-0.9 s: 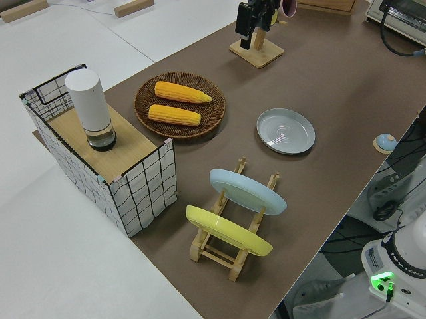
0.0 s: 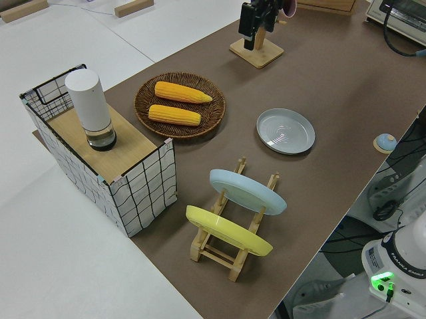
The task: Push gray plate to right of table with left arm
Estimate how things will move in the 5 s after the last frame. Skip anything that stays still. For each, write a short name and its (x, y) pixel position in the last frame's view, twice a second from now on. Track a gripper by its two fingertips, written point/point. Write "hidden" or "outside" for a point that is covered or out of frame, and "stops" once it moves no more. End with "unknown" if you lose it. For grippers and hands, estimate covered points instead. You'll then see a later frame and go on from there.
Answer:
gray plate: (286, 131) (286, 131) (286, 131) (286, 131) (283, 131) (280, 130) (286, 124) (292, 118) (298, 111) (320, 90) (334, 78)
black robot gripper: (249, 49)/(269, 31) (251, 80)/(269, 62) (253, 111)/(270, 92) (256, 138)/(272, 119) (261, 146)/(271, 133) (266, 149)/(269, 145) (273, 143)/(275, 139) (280, 136)/(283, 132) (288, 129)/(290, 126) (314, 107)/(317, 104) (329, 96)/(332, 92)

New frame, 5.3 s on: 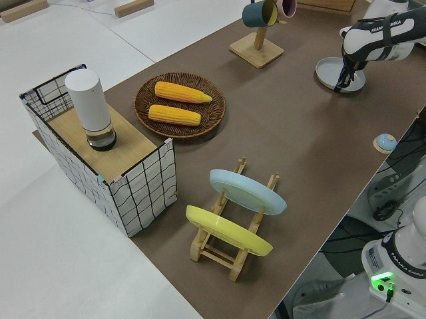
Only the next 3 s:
black robot gripper: (336, 92)/(339, 88) (336, 97)/(346, 83) (335, 91)/(347, 75) (325, 79)/(338, 63) (309, 61)/(322, 47) (289, 58)/(305, 43) (269, 56)/(288, 39)

